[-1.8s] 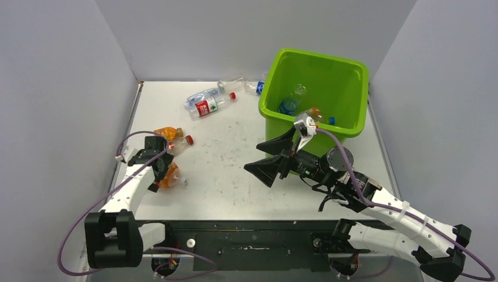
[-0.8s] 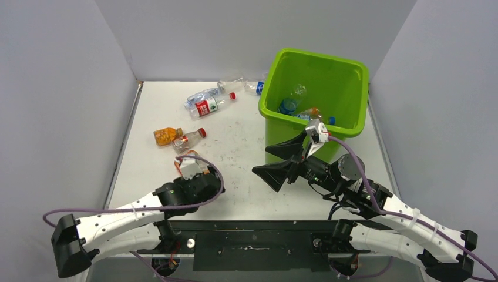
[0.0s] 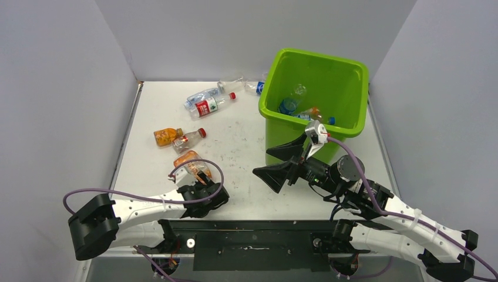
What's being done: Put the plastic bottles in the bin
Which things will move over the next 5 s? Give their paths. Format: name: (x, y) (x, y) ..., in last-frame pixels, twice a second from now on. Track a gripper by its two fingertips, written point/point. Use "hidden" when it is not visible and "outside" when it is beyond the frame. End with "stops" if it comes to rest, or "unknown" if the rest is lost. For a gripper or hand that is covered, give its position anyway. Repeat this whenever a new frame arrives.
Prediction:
large orange-label bottle: (194, 167) (196, 164) (200, 105) (230, 129) (238, 139) (254, 126) (308, 77) (323, 66) (322, 90) (309, 105) (302, 108)
robot's left gripper: (199, 196)/(211, 185) (208, 190)/(212, 186) (206, 136)/(212, 138) (221, 146)/(226, 152) (228, 155)/(232, 162) (220, 146)/(235, 169) (194, 132)/(219, 149) (172, 128)/(201, 133) (157, 130)/(188, 129) (158, 130)/(189, 129) (172, 121)/(198, 118)
robot's right gripper: (253, 168)/(265, 150) (252, 170)/(264, 152) (263, 152)/(276, 130) (245, 142)/(259, 123) (234, 139)/(250, 120) (230, 146)/(240, 132) (278, 84)/(295, 73) (311, 49)/(334, 52) (334, 68)/(351, 75) (299, 62)/(322, 68) (298, 117)/(314, 106)

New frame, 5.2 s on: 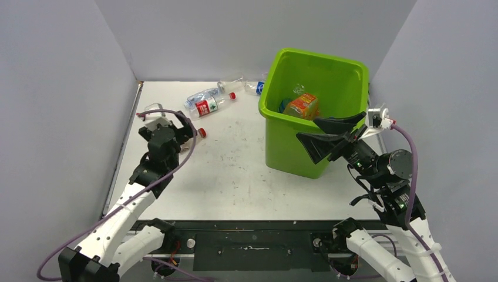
clear bottle with wide red cap: (188, 140) (189, 141) (190, 141) (197, 140) (203, 139) (204, 139) (205, 138) (198, 108) (202, 126) (212, 141) (211, 145)
robot's left gripper: (165, 128)/(187, 119) (166, 158)/(177, 139) (167, 135)/(186, 125) (180, 142)/(200, 138) (190, 137)/(211, 137) (192, 132)/(211, 139) (197, 139)/(211, 142) (192, 119)/(202, 119) (212, 134)/(219, 141) (216, 141)/(222, 151) (216, 143)/(222, 153)
robot's right gripper: (297, 130)/(312, 118) (298, 140)/(312, 127) (301, 142)/(314, 129) (302, 144)/(316, 131) (305, 149)/(319, 135) (305, 150)/(319, 136) (307, 151)/(320, 137) (311, 144)/(324, 130) (279, 101)/(289, 87) (201, 150)/(223, 126) (207, 145)/(233, 125)

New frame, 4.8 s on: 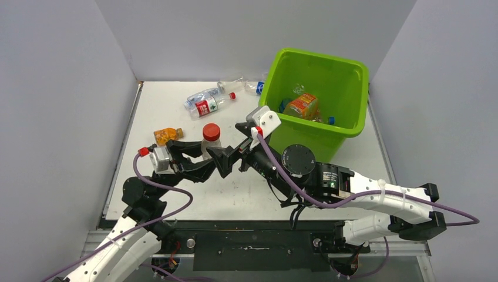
clear bottle with wide red cap: (211, 145) (212, 146) (213, 146) (277, 111) hidden (311, 93) (312, 96) (318, 94) (324, 92) (330, 90) (331, 90)
robot's left gripper: (216, 142)/(222, 153) (217, 143)/(223, 154) (214, 138)/(226, 159) (198, 130)/(216, 146) (197, 128)/(216, 142) (187, 127)/(208, 135) (175, 126)/(199, 125) (170, 128)/(194, 125) (170, 131)/(194, 126) (154, 155)/(166, 136) (155, 150)/(159, 129)
robot's right gripper: (208, 146)/(234, 125) (201, 144)/(219, 130) (206, 140)/(215, 133) (298, 84)/(311, 81) (322, 47)/(333, 50) (310, 70)/(319, 72) (302, 77)/(324, 82) (294, 74)/(320, 74) (293, 89)/(317, 85) (289, 133)/(304, 120) (288, 138)/(301, 124)

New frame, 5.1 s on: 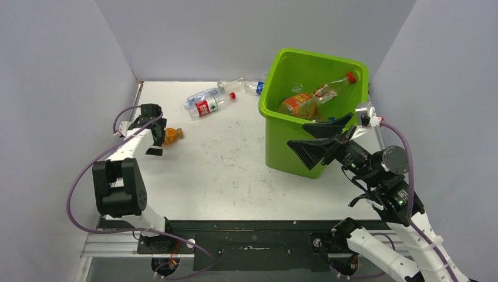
small orange juice bottle: (167, 136) (167, 136) (178, 125) (189, 114) (198, 117) (205, 137) (210, 143) (230, 133) (231, 154) (223, 164) (217, 165)
robot's left gripper: (158, 149)/(161, 129) (162, 148)/(165, 128) (166, 147)/(168, 136) (171, 119)/(174, 108) (197, 112)/(203, 117) (209, 130)/(212, 143) (212, 134)/(215, 147) (199, 130)/(211, 154) (190, 132)/(210, 162) (209, 145)/(218, 174) (221, 152)/(225, 174)
robot's right gripper: (288, 138)/(301, 124) (287, 139)/(300, 124) (287, 138)/(300, 124) (281, 133)/(296, 119) (228, 153)/(248, 132) (217, 164)/(240, 143) (211, 161)/(220, 152) (231, 157)/(239, 148) (250, 172)/(258, 163) (234, 178)/(243, 168) (225, 178)/(233, 168)

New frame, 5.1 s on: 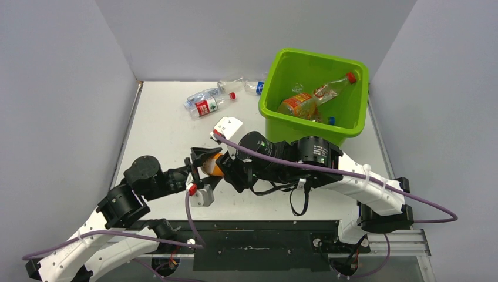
large orange-label bottle: (298, 107) (298, 107) (298, 107) (298, 107) (298, 107) (297, 106) (295, 106) (294, 106) (298, 99) (319, 92) (353, 86)
clear bottle with wide red cap: (331, 90) (331, 90) (331, 90) (331, 90) (328, 93) (323, 99) (325, 96) (327, 93) (331, 92) (349, 93) (377, 91)
small orange juice bottle: (217, 165) (221, 163) (225, 162) (235, 151) (277, 107) (303, 81) (301, 82) (301, 82) (306, 77) (333, 74) (374, 71)
green bin: (313, 111) (313, 111) (313, 111) (313, 111) (313, 111) (313, 111) (313, 111) (313, 111) (313, 106) (329, 102) (362, 97)
robot's left gripper: (224, 152)/(227, 170) (228, 152)/(235, 171) (234, 151)/(241, 168) (230, 147)/(242, 174) (209, 137)/(229, 155) (193, 134)/(217, 142) stops
robot's right gripper: (226, 177)/(233, 168) (226, 180)/(244, 156) (217, 161)/(238, 140) (221, 146)/(231, 139) (330, 32)/(344, 36) (311, 49)/(337, 56) (362, 69)/(390, 84) (356, 89)/(382, 103) (360, 91)/(364, 93) (380, 93)/(384, 97) (410, 98)/(412, 102)

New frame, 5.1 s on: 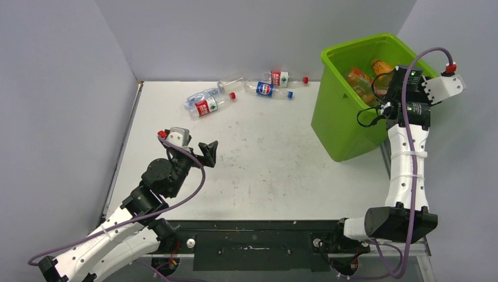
large orange-label bottle: (361, 85) (355, 83) (343, 82) (335, 81) stops
clear bottle with wide red cap: (384, 90) (380, 90) (373, 89) (368, 88) stops
small orange juice bottle: (384, 70) (378, 69) (365, 67) (356, 65) stops
green bin: (370, 95) (365, 93) (354, 92) (346, 90) stops
robot's left gripper: (192, 135)/(216, 141) (191, 135)/(216, 140) (191, 135)/(216, 139) (189, 134)/(213, 136) (183, 129)/(196, 114) (194, 124)/(200, 106) (196, 112)/(200, 94) (201, 113)/(204, 97) (205, 109)/(206, 106) (201, 99)/(200, 96) (204, 112)/(203, 110)
robot's right gripper: (412, 97)/(414, 102) (396, 93)/(398, 98) (381, 66)/(391, 91) (366, 48)/(381, 66) (255, 123)/(272, 117) (234, 162)/(252, 150) (231, 162)/(249, 152) (231, 155)/(250, 146) (236, 153)/(256, 144) (249, 136)/(269, 129) (242, 135)/(259, 129)

